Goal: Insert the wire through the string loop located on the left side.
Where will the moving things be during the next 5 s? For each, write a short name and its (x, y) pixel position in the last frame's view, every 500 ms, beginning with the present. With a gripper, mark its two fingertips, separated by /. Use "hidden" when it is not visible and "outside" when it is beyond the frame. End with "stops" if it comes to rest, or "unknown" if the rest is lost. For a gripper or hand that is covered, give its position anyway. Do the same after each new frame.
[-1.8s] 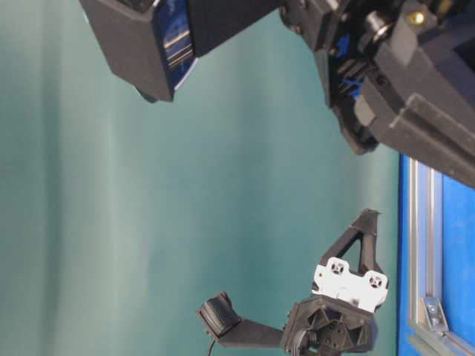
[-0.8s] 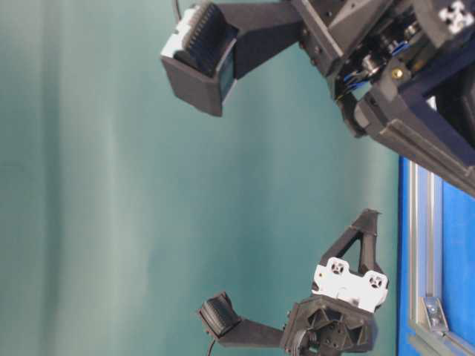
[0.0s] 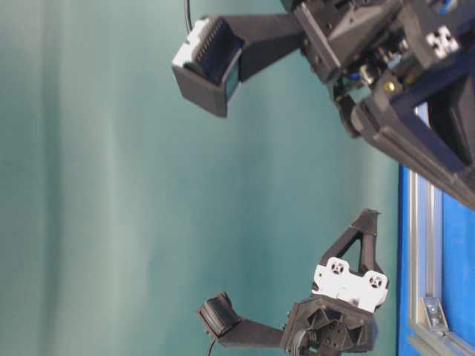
left gripper: (373, 211)/(370, 210) (373, 211)/(370, 210) (373, 211)/(370, 210) (372, 209)/(368, 208) (372, 209)/(368, 208) (372, 209)/(368, 208) (372, 209)/(368, 208) (372, 209)/(368, 208) (372, 209)/(368, 208) (372, 209)/(368, 208) (372, 264)/(369, 263)

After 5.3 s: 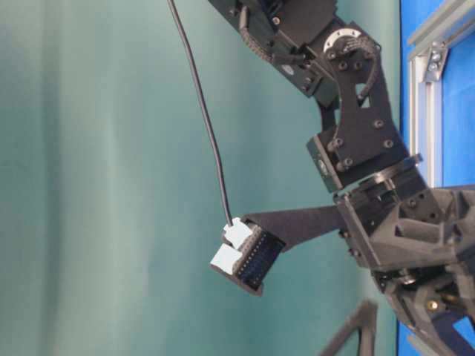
left gripper: (373, 303)/(369, 301) (366, 349)/(362, 347) outside outside outside outside outside outside outside outside outside

